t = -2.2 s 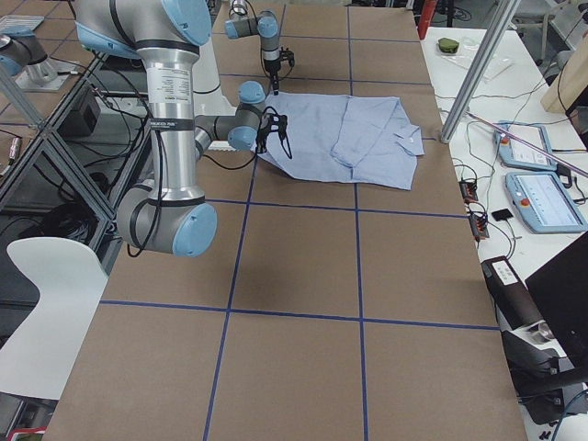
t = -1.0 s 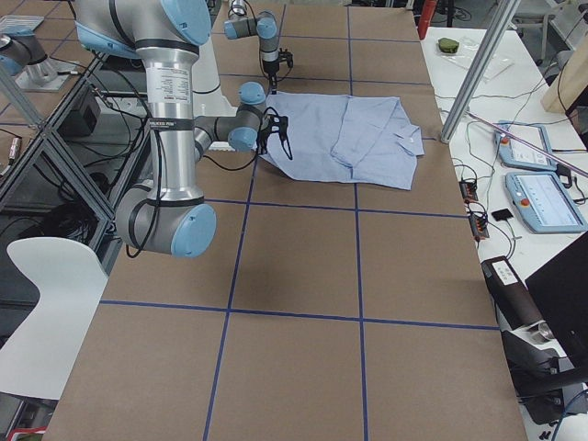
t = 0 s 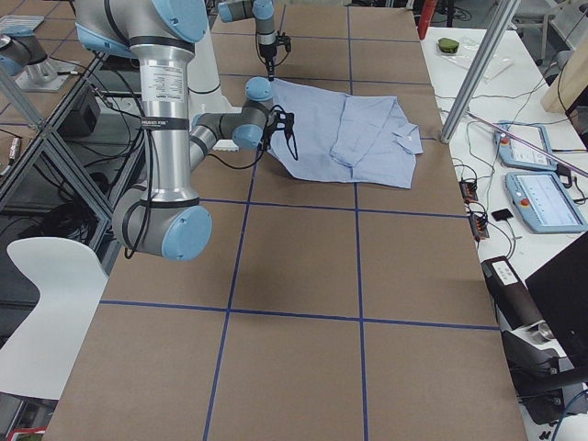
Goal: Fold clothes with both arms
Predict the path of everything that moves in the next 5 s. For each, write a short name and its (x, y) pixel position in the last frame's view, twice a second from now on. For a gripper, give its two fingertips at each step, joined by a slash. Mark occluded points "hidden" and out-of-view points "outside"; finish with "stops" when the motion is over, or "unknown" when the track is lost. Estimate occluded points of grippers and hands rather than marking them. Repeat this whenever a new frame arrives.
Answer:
light blue shirt: (343, 135) (344, 136) (345, 136) (345, 136) (333, 132) (321, 129) (316, 127) (319, 128) (322, 128) (329, 129) (334, 129)
robot's left gripper: (271, 81)/(271, 81) (272, 81)/(272, 81) (275, 79)/(275, 79) (273, 79)/(273, 79) (269, 72)/(269, 72) (257, 64)/(257, 64) (242, 59)/(242, 59) (247, 61)/(247, 62) (275, 59)/(275, 59) (302, 53)/(302, 53) (322, 61)/(322, 61)
robot's right gripper: (268, 148)/(268, 148) (271, 149)/(271, 150) (272, 151)/(272, 151) (271, 148)/(271, 149) (263, 136)/(263, 137) (250, 125)/(250, 126) (239, 119)/(239, 119) (255, 121)/(255, 122) (287, 124)/(286, 125) (311, 126)/(311, 127) (338, 127)/(338, 128)

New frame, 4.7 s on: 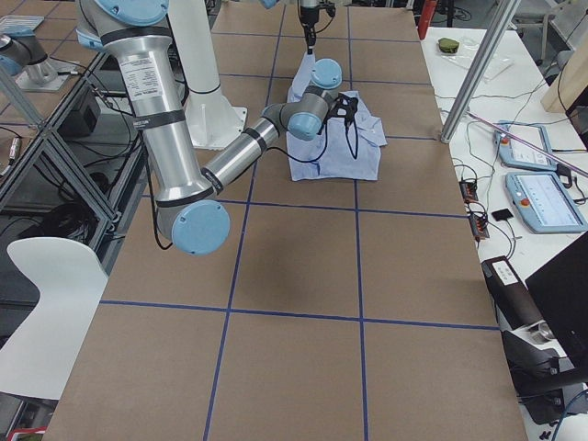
robot's left gripper: (309, 54)/(309, 54) (329, 63)/(329, 63) (344, 68)/(344, 68) (350, 74)/(350, 74) (352, 76)/(352, 76) (353, 75)/(353, 75) (353, 75)/(353, 75) (352, 74)/(355, 77) (351, 67)/(357, 74) (348, 60)/(354, 67) (344, 54)/(351, 61)
robot's right gripper: (321, 127)/(321, 128) (346, 129)/(346, 130) (359, 137)/(359, 138) (364, 144)/(364, 144) (368, 148)/(368, 148) (369, 152)/(369, 152) (369, 151)/(369, 151) (372, 152)/(370, 160) (372, 150)/(368, 169) (348, 153)/(344, 173) (322, 159)/(319, 179)

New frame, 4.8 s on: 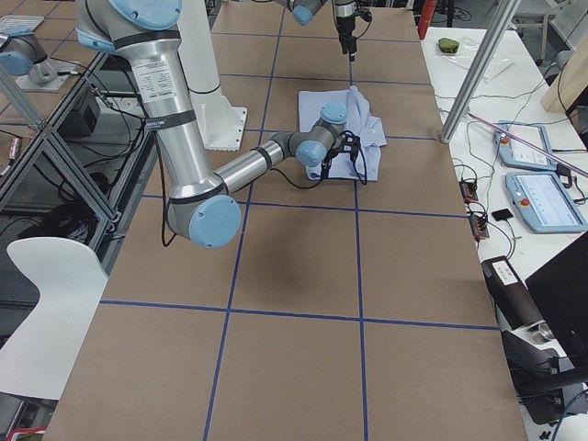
light blue shirt: (341, 135) (341, 135) (341, 135) (341, 135) (341, 135) (341, 135) (341, 135) (328, 142) (315, 149) (300, 157) (285, 164)
robot's right gripper: (329, 157)/(326, 177) (315, 161)/(313, 180) (312, 165)/(310, 177) (314, 165)/(313, 173) (317, 165)/(316, 173) (315, 166)/(314, 173) (313, 169)/(313, 171) (303, 165)/(303, 165) (267, 162)/(267, 163) (236, 172)/(236, 172) (224, 174)/(223, 176)

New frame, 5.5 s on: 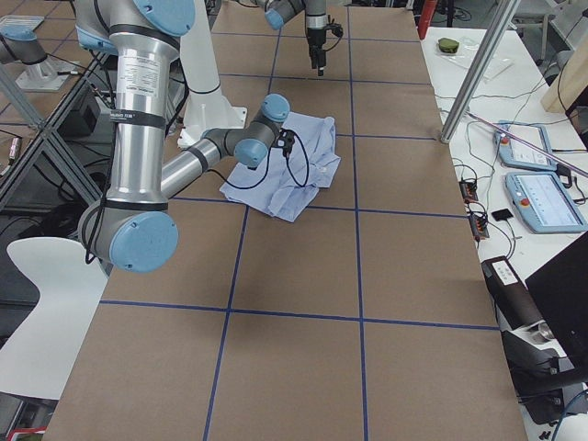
light blue shirt: (285, 164) (285, 164) (285, 164) (285, 164) (285, 164) (285, 164) (285, 164) (289, 159) (293, 153) (313, 150) (331, 147)
robot's left gripper: (316, 69)/(321, 75) (285, 92)/(294, 99) (276, 103)/(285, 111) (276, 106)/(285, 113) (277, 107)/(284, 113) (278, 109)/(284, 114) (280, 111)/(280, 112) (291, 102)/(291, 102) (323, 95)/(323, 95) (356, 105)/(356, 105) (379, 109)/(379, 109)
robot's right gripper: (252, 147)/(248, 167) (285, 128)/(281, 151) (291, 124)/(287, 148) (291, 124)/(288, 148) (292, 124)/(288, 148) (292, 125)/(288, 149) (293, 126)/(289, 150) (295, 126)/(291, 150) stops

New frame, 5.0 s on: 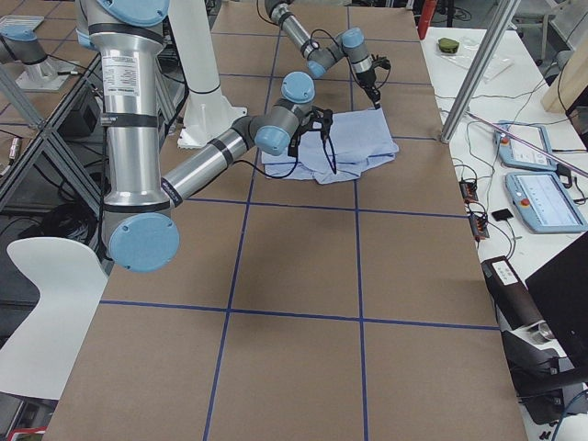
robot's left gripper: (378, 109)/(378, 109) (389, 113)/(390, 113) (391, 114)/(392, 115) (383, 105)/(389, 108) (365, 86)/(370, 90) (345, 64)/(348, 69) (340, 60)/(343, 65) (339, 62)/(342, 67) (337, 66)/(339, 71) (334, 70)/(336, 75) (331, 72)/(334, 77)
robot's right gripper: (298, 129)/(294, 153) (299, 129)/(294, 153) (302, 129)/(298, 153) (308, 127)/(305, 151) (309, 125)/(308, 146) (312, 124)/(314, 140) (314, 134)/(319, 147) (312, 140)/(318, 152) (311, 146)/(316, 157) (312, 150)/(317, 160) (316, 156)/(322, 165)

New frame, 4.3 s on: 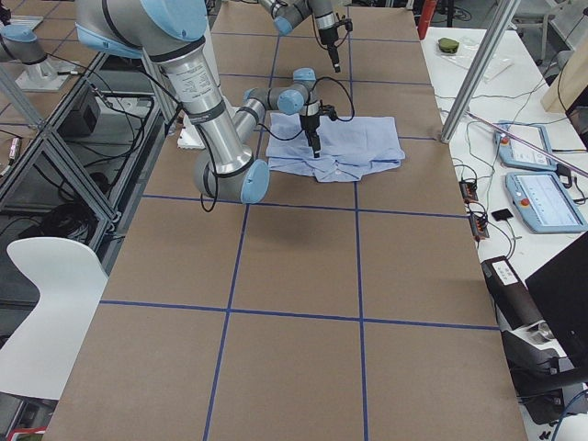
robot's left gripper: (335, 68)/(337, 73) (332, 71)/(335, 76) (332, 73)/(334, 77) (332, 72)/(334, 77) (333, 71)/(335, 76) (335, 70)/(337, 74) (336, 71)/(338, 75) (337, 71)/(339, 74) (336, 70)/(338, 74) (316, 84)/(318, 89) (287, 101)/(290, 107)
robot's right gripper: (311, 148)/(317, 158) (314, 152)/(320, 161) (315, 165)/(322, 174) (319, 169)/(327, 179) (332, 153)/(340, 164) (339, 154)/(348, 166) (349, 163)/(358, 175) (359, 182)/(370, 193) (361, 172)/(371, 186) (340, 162)/(349, 179) (323, 152)/(328, 171)

